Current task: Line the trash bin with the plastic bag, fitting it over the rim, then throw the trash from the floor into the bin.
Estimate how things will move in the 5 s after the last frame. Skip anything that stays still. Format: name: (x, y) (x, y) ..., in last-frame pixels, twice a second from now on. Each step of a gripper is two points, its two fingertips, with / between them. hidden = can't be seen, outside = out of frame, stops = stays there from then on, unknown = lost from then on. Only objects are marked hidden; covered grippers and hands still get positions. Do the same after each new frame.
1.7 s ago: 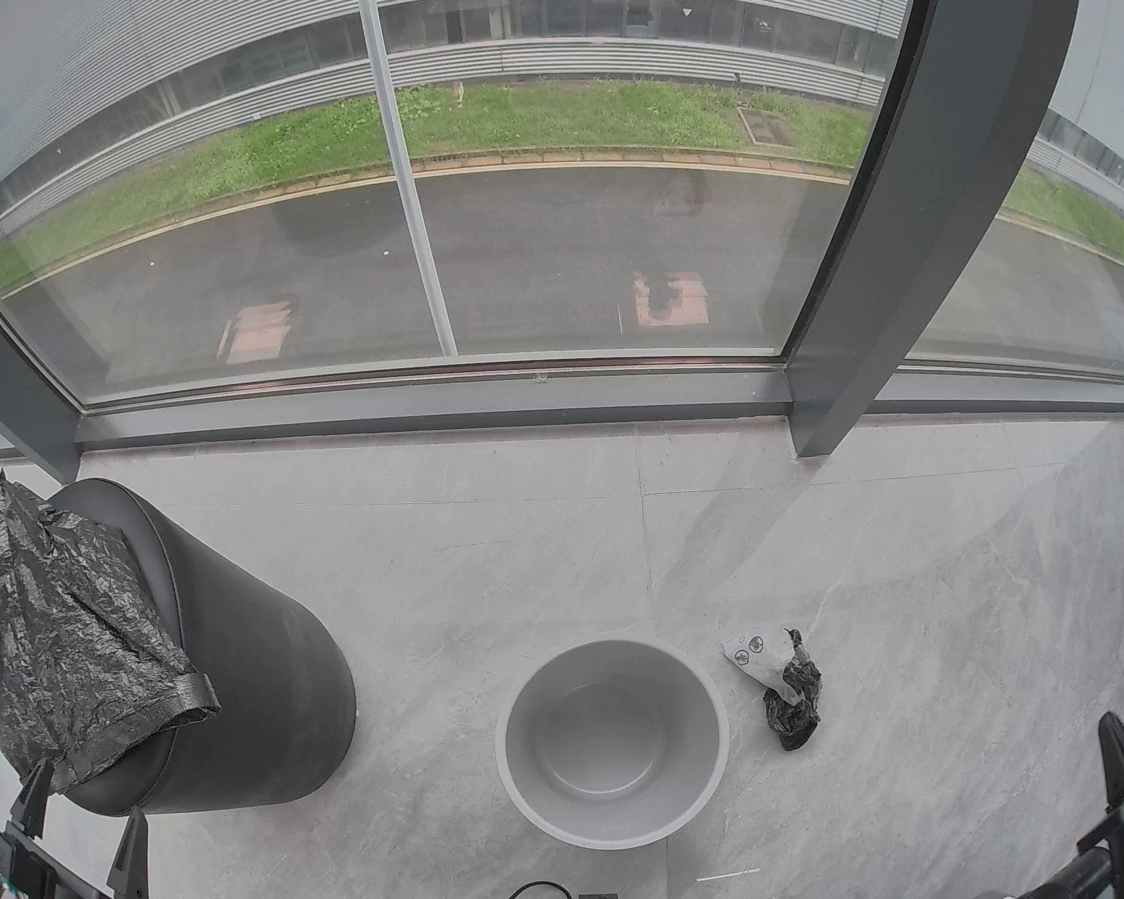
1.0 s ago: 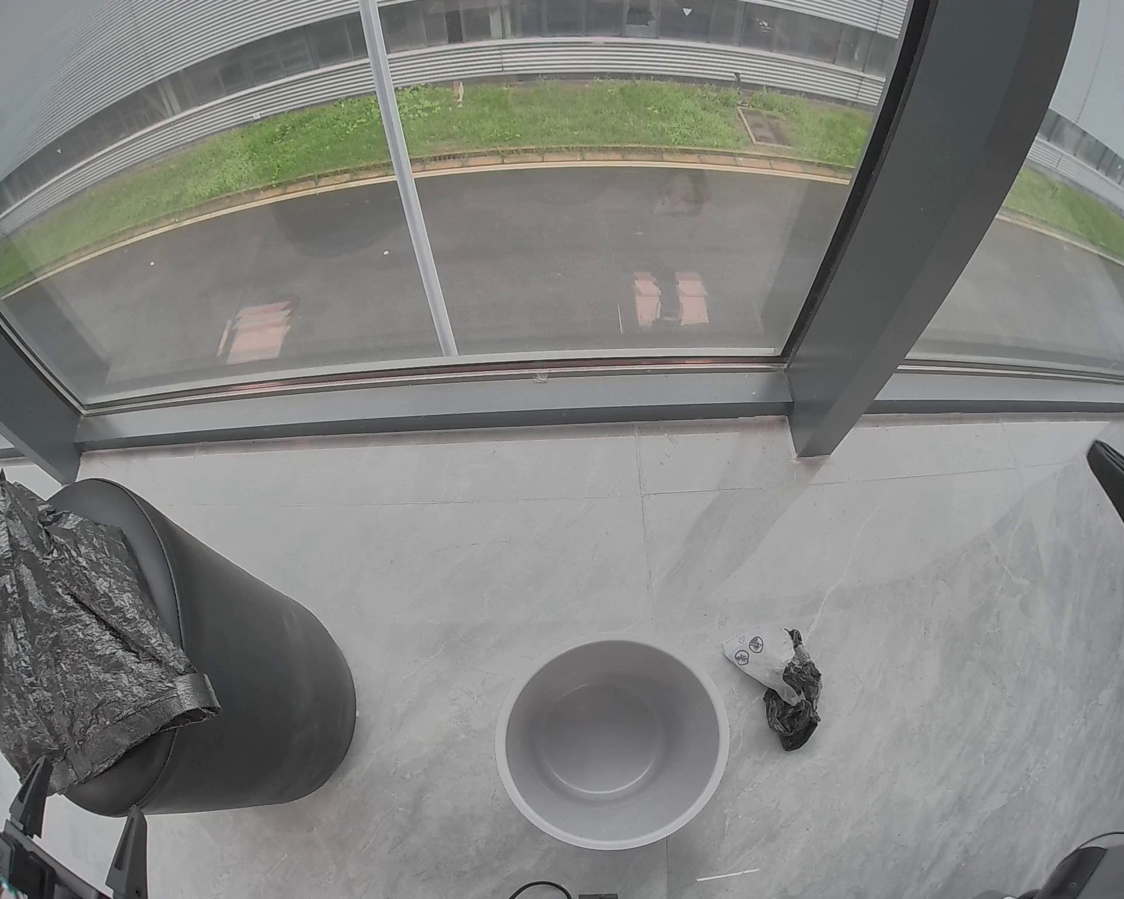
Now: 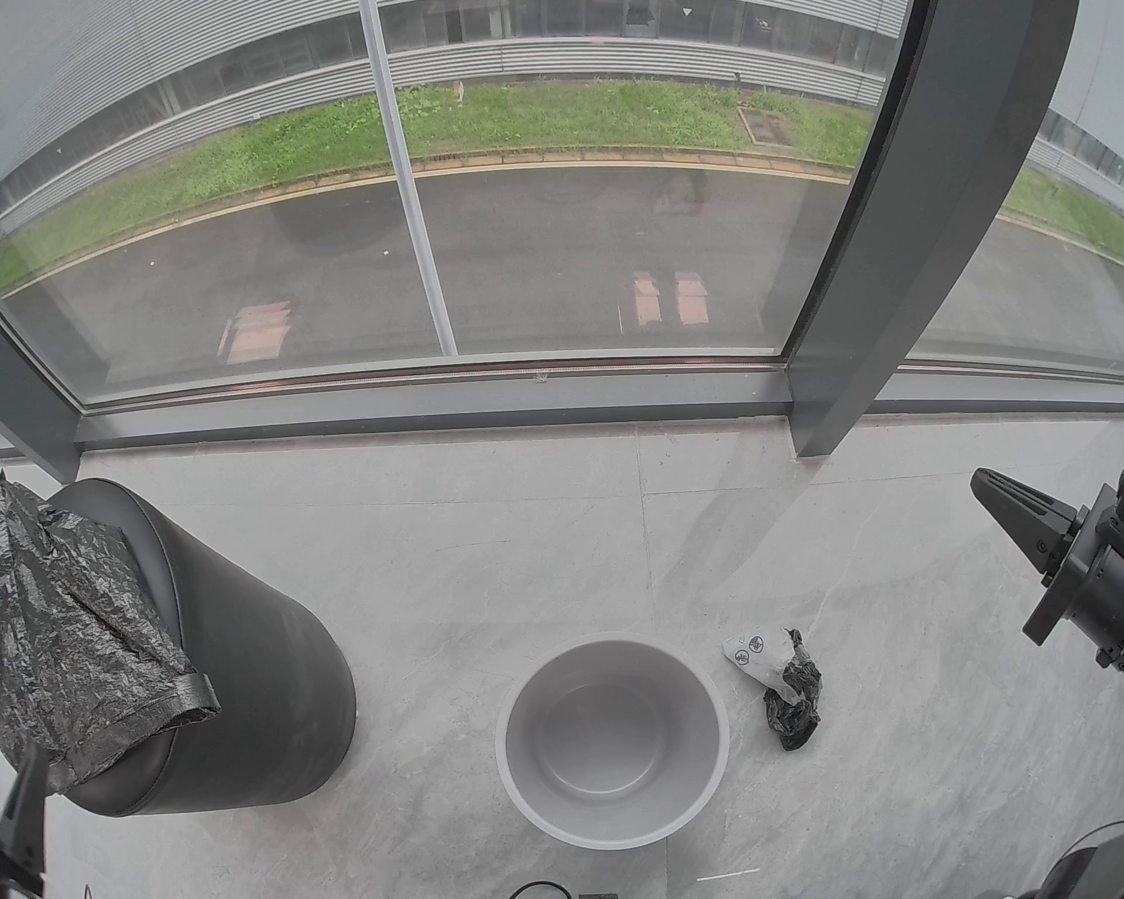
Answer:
black plastic bag: (79, 636) (79, 636) (79, 636) (80, 636) (76, 634) (65, 634) (61, 639) (174, 535) (384, 386) (442, 317) (427, 301)
robot's left gripper: outside/(44, 748) (56, 658)/(150, 758) (120, 682)/(204, 782) (128, 617)/(211, 700) (123, 596)/(205, 677) (157, 630)/(161, 634) (130, 539)/(133, 540) (199, 381)/(200, 375) (444, 124)/(445, 113) (464, 81)/(465, 70) (458, 69)/(459, 58)
robot's right gripper: (980, 477)/(983, 475) (972, 483)/(975, 481) (971, 480)/(973, 478) (973, 480)/(975, 478) (974, 479)/(977, 477) (976, 478)/(978, 476) (973, 484)/(975, 482) (966, 499)/(969, 496) (916, 549)/(978, 501) (777, 555)/(864, 500) (505, 585)/(632, 523)

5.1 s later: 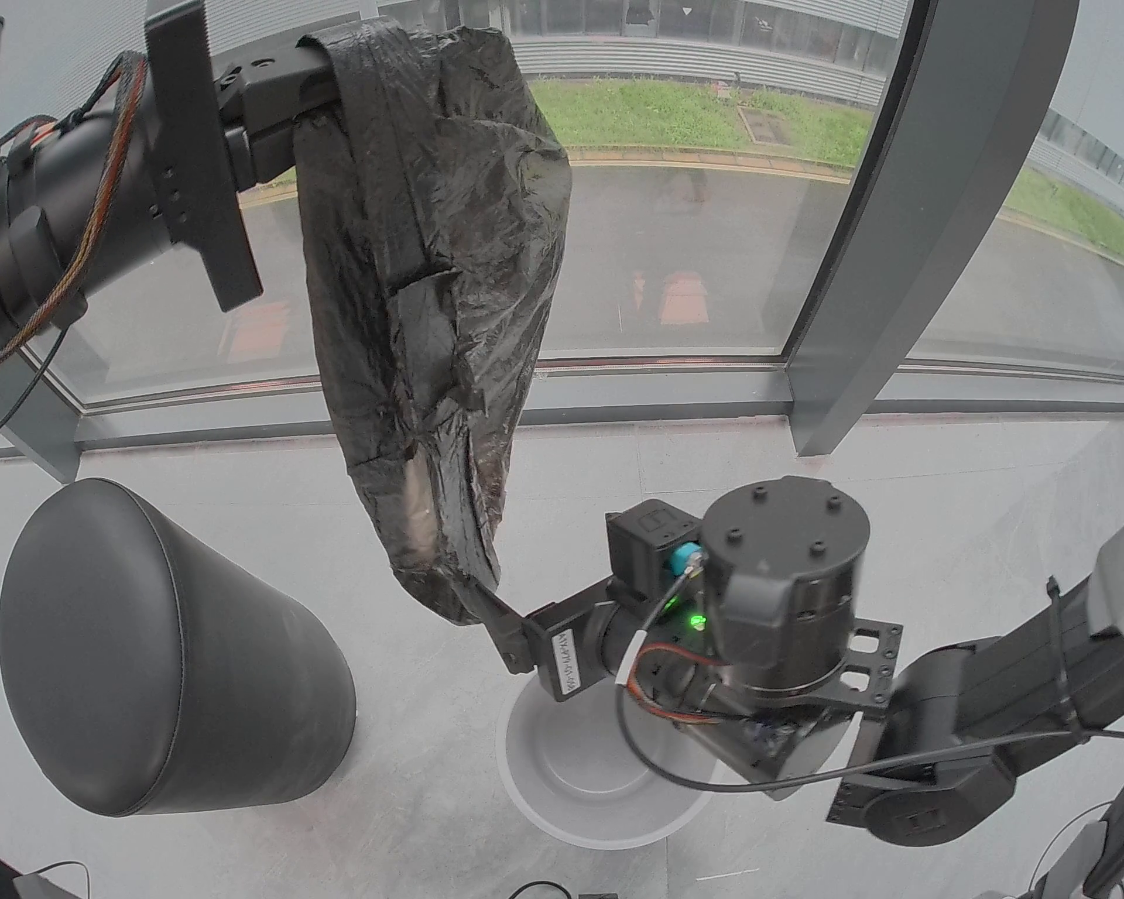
black plastic bag: (427, 298) (416, 291) (421, 298) (427, 305) (421, 298) (432, 302) (439, 327) (476, 472) (510, 620) (529, 757) (560, 790)
robot's left gripper: (456, 67)/(457, 56) (453, 67)/(453, 57) (448, 77)/(449, 67) (447, 79)/(448, 68) (444, 79)/(445, 68) (444, 86)/(445, 76) (440, 111)/(441, 101) (373, 340)/(376, 333) (348, 555)/(350, 552) (409, 740)/(411, 740) (492, 766)/(494, 765)
robot's right gripper: (479, 583)/(607, 523) (449, 620)/(569, 557) (452, 612)/(573, 543) (489, 562)/(610, 499) (504, 525)/(621, 472) (551, 504)/(571, 495) (558, 530)/(563, 527) (626, 570)/(631, 566) (723, 661)/(727, 657) (735, 846)/(738, 841) (766, 892)/(768, 888)

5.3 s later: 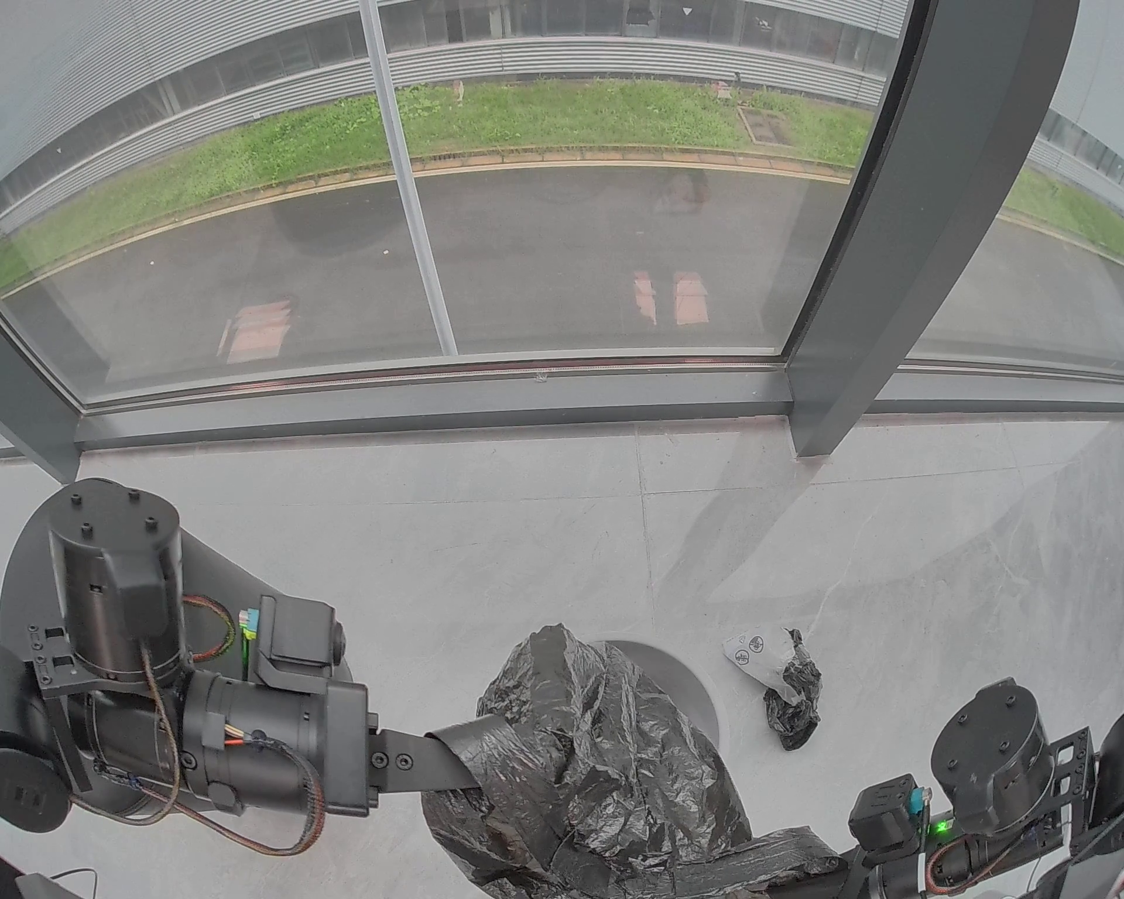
black plastic bag: (597, 790) (613, 811) (604, 774) (597, 750) (598, 747) (605, 758) (612, 772) (612, 771) (612, 767) (610, 763) (600, 768)
robot's left gripper: (533, 776)/(535, 775) (562, 790)/(565, 789) (548, 712)/(550, 710) (534, 694)/(536, 692) (534, 690)/(537, 688) (529, 729)/(531, 728) (545, 778)/(548, 777) (548, 794)/(551, 793) (546, 767)/(549, 766) (524, 748)/(526, 747) (519, 749)/(522, 748)
robot's right gripper: (771, 891)/(774, 887) (777, 898)/(779, 895) (712, 818)/(715, 816) (690, 765)/(692, 762) (689, 733)/(692, 730) (711, 770)/(714, 768) (714, 785)/(717, 783) (712, 805)/(714, 802) (734, 768)/(736, 766) (726, 727)/(729, 724) (718, 722)/(720, 720)

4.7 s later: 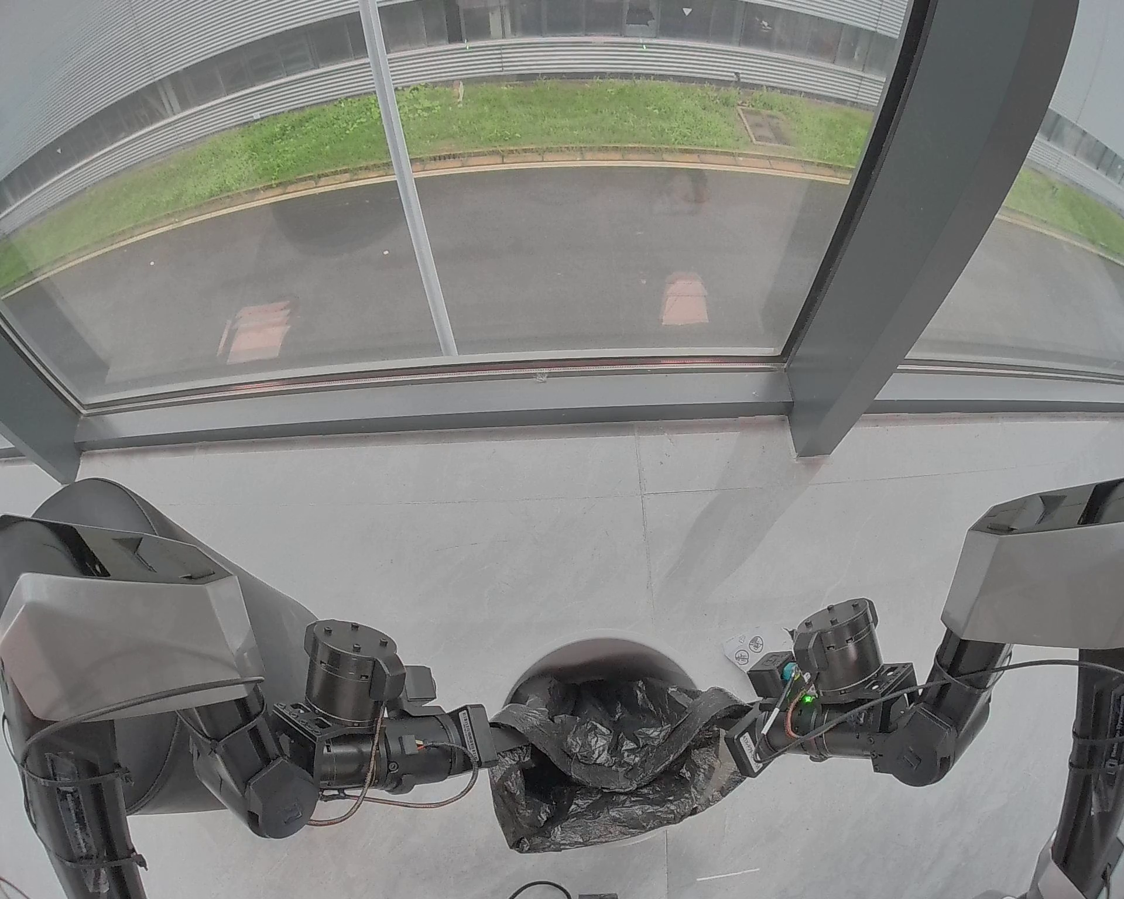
black plastic bag: (608, 762) (595, 773) (594, 774) (593, 772) (591, 768) (588, 768) (582, 768) (576, 769) (562, 764) stops
grey round trash bin: (602, 739) (590, 746) (589, 746) (588, 746) (584, 746) (577, 745) (572, 747) stops
robot's left gripper: (525, 742)/(528, 741) (510, 771)/(513, 770) (500, 785)/(503, 784) (497, 776)/(500, 775) (500, 771)/(503, 770) (500, 768)/(503, 767) (499, 762)/(502, 761) (499, 756)/(502, 755) (494, 744)/(497, 743) stops
robot's right gripper: (721, 717)/(723, 715) (715, 745)/(718, 743) (713, 767)/(716, 764) (711, 766)/(714, 764) (710, 745)/(713, 742) (710, 740)/(712, 737) (680, 760)/(740, 701) (664, 764)/(725, 696) (574, 799)/(630, 718) (546, 817)/(597, 738) (542, 774)/(600, 704)

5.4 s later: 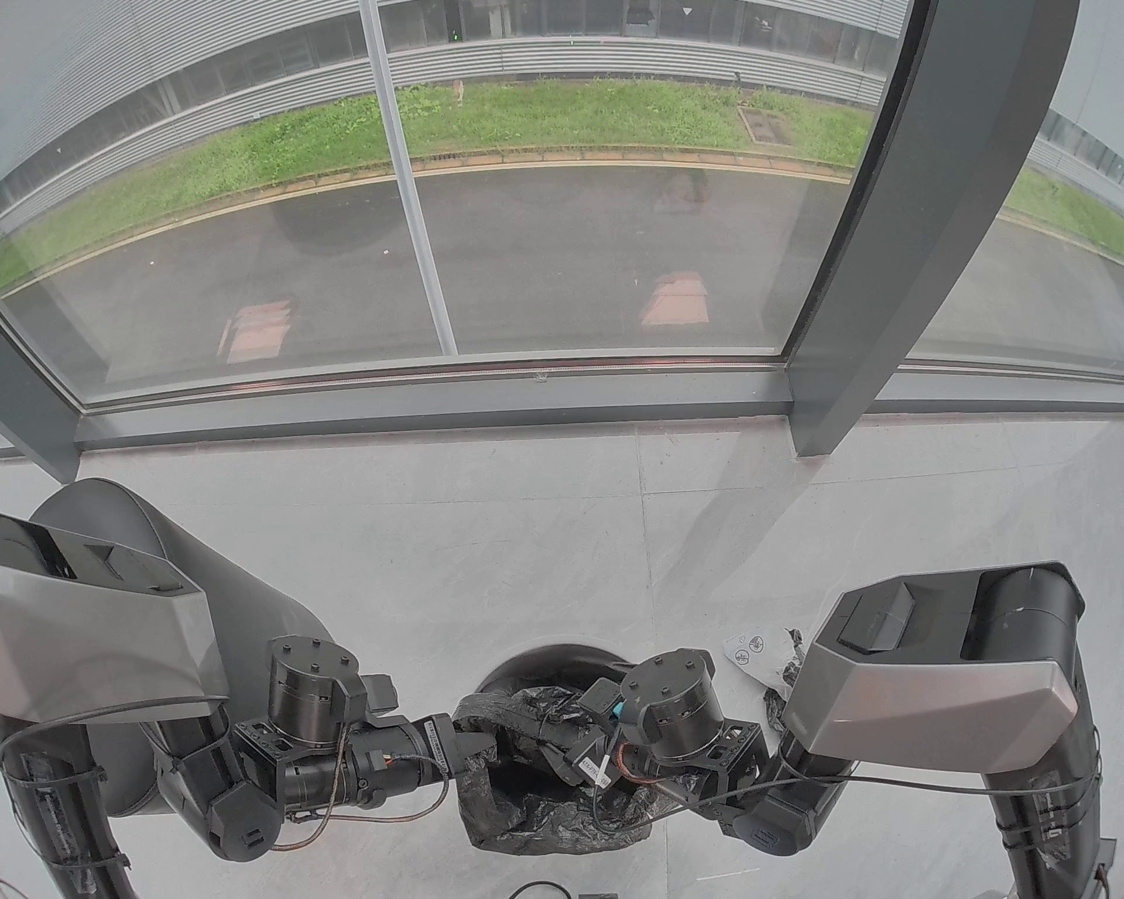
black plastic bag: (560, 767) (560, 759) (561, 750) (563, 740) (564, 732) stops
robot's left gripper: (490, 745)/(493, 744) (488, 739)/(491, 738) (483, 718)/(485, 717) (474, 709)/(477, 708) (470, 704)/(472, 703) (470, 694)/(472, 693) (459, 684)/(462, 683) (437, 694)/(487, 675) (418, 676)/(482, 657) (393, 677)/(463, 669) (372, 674)/(439, 662)
robot's right gripper: (543, 737)/(610, 670) (560, 695)/(635, 630) (573, 665)/(652, 606) (573, 629)/(654, 575) (589, 613)/(668, 564) (584, 613)/(662, 566) (579, 616)/(656, 569) stops

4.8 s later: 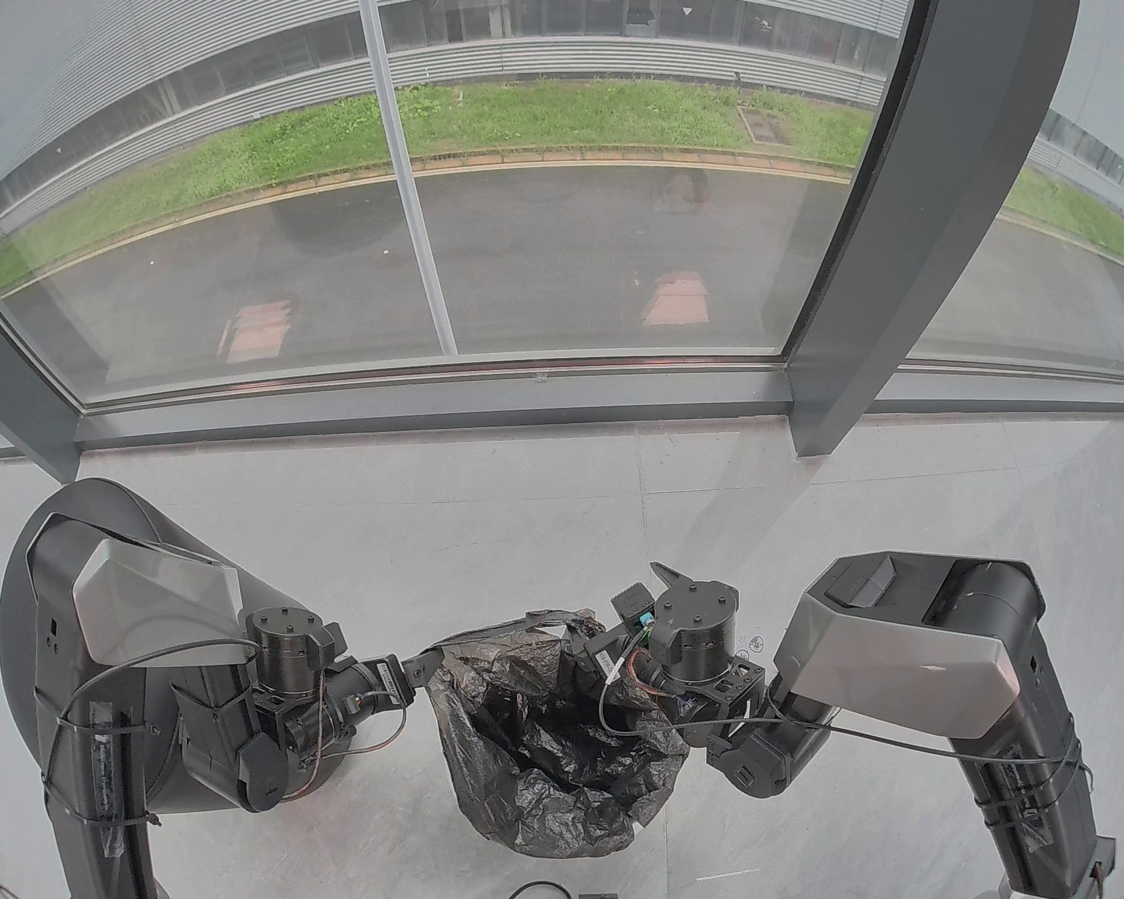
black plastic bag: (559, 730) (559, 732) (565, 734) (571, 737) (576, 740) (578, 741) (578, 732) (580, 716) (585, 699) stops
grey round trash bin: (565, 744) (565, 744) (567, 746) (570, 747) (573, 748) (574, 748) (576, 738) (578, 722) (583, 702) stops
robot's left gripper: (373, 670)/(441, 658) (379, 688)/(446, 678) (402, 695)/(469, 689) (417, 688)/(485, 682) (412, 683)/(482, 678) (401, 684)/(472, 682) (406, 698)/(480, 700) (428, 722)/(509, 740) (424, 713)/(508, 744) (441, 718)/(524, 755) (448, 706)/(525, 752)
robot's right gripper: (574, 615)/(652, 569) (574, 615)/(652, 569) (573, 611)/(652, 566) (571, 627)/(650, 579) (576, 668)/(649, 606) (579, 679)/(648, 620) (609, 660)/(678, 610) (619, 639)/(689, 591) (630, 624)/(702, 578) (622, 662)/(692, 612) (664, 669)/(734, 623)

